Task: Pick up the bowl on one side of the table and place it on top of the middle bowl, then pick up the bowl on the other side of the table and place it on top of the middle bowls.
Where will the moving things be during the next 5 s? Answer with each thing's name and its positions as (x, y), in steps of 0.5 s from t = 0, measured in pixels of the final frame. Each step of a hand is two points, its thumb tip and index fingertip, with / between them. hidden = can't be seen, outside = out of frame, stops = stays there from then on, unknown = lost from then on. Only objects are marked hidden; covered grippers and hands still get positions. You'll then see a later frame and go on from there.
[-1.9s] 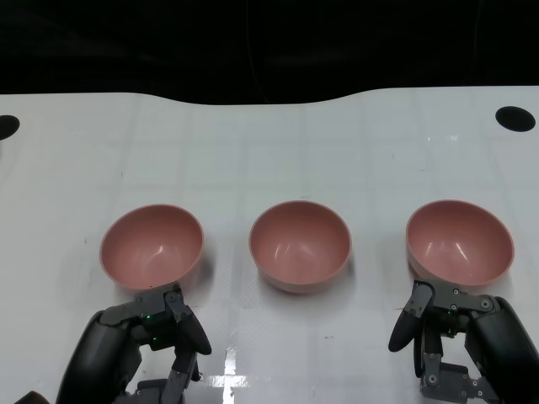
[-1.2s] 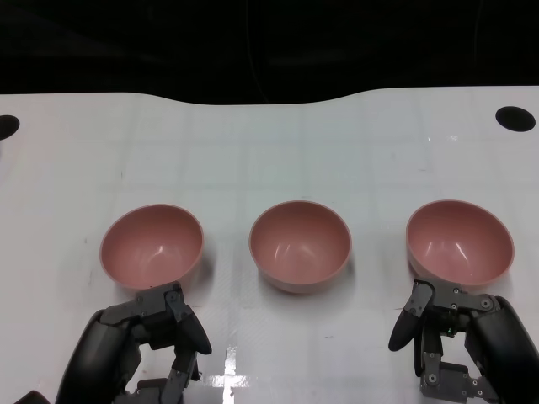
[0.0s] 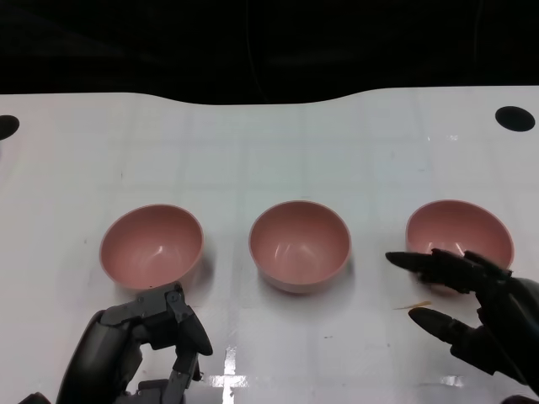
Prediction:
pink bowl: (460, 246) (460, 246) (460, 246) (463, 240) (442, 193) (361, 158) (311, 172) (304, 205) (300, 232) (299, 241) (299, 241)
left robot hand: (190, 338)/(210, 353) (193, 337)/(213, 351) (195, 337)/(215, 350) (197, 337)/(217, 350) (201, 337)/(221, 350) (197, 337)/(217, 351) (197, 340)/(216, 353) (204, 338)/(222, 351) (207, 339)/(226, 353) (205, 338)/(224, 351) (202, 334)/(221, 346)
right robot hand: (409, 312)/(386, 255) (433, 304)/(420, 215) (438, 309)/(424, 234) (438, 296)/(430, 251) (416, 244)/(418, 214) (346, 217)/(349, 184) (305, 234)/(302, 203) (304, 260)/(296, 231) (301, 283)/(282, 250) (301, 287)/(274, 234) (320, 290)/(291, 207)

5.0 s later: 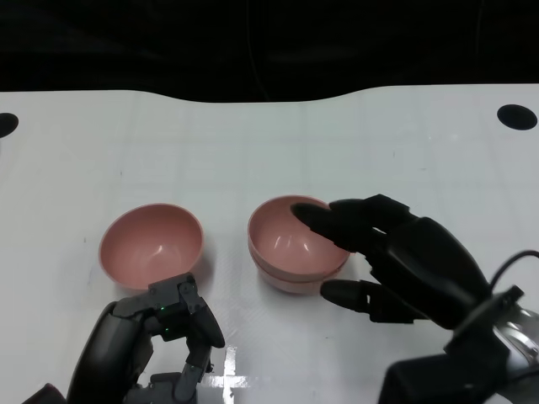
pink bowl: (152, 250) (152, 250) (152, 250) (152, 250) (152, 250) (155, 243) (167, 210) (212, 170) (276, 185) (303, 222) (312, 227)
left robot hand: (202, 334)/(221, 346) (195, 322)/(213, 334) (222, 322)/(231, 266) (201, 310)/(207, 206) (161, 298)/(184, 213) (152, 297)/(180, 248) (175, 265)/(189, 221) (218, 231)/(225, 189) (258, 236)/(280, 201) (262, 269)/(297, 242) (256, 284)/(290, 236)
right robot hand: (320, 290)/(291, 207) (368, 332)/(342, 264) (427, 303)/(376, 299) (441, 322)/(405, 350) (436, 320)/(402, 347) (432, 316)/(399, 343) (429, 316)/(397, 343) (427, 316)/(394, 344) (422, 318)/(388, 345) (417, 318)/(383, 345) (417, 318)/(383, 344)

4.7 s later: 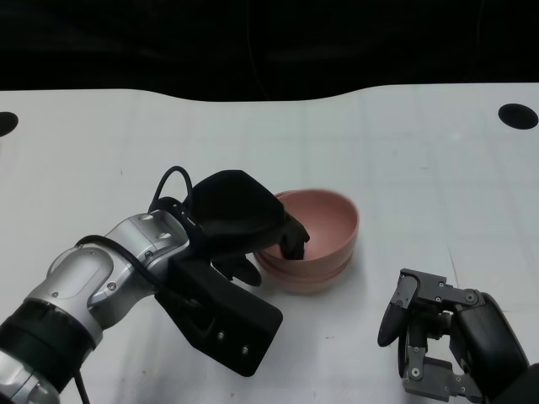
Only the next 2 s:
pink bowl: (302, 239) (312, 234) (320, 230) stops
pink bowl: (308, 231) (315, 224) (321, 219) stops
pink bowl: (302, 247) (312, 242) (320, 238) stops
left robot hand: (260, 282)/(298, 257) (253, 285)/(285, 222) (239, 284)/(263, 205) (200, 278)/(216, 258) (173, 306)/(191, 306)
right robot hand: (415, 318)/(381, 344) (418, 317)/(384, 344) (420, 317)/(386, 344) (422, 318)/(387, 344) (427, 318)/(392, 344)

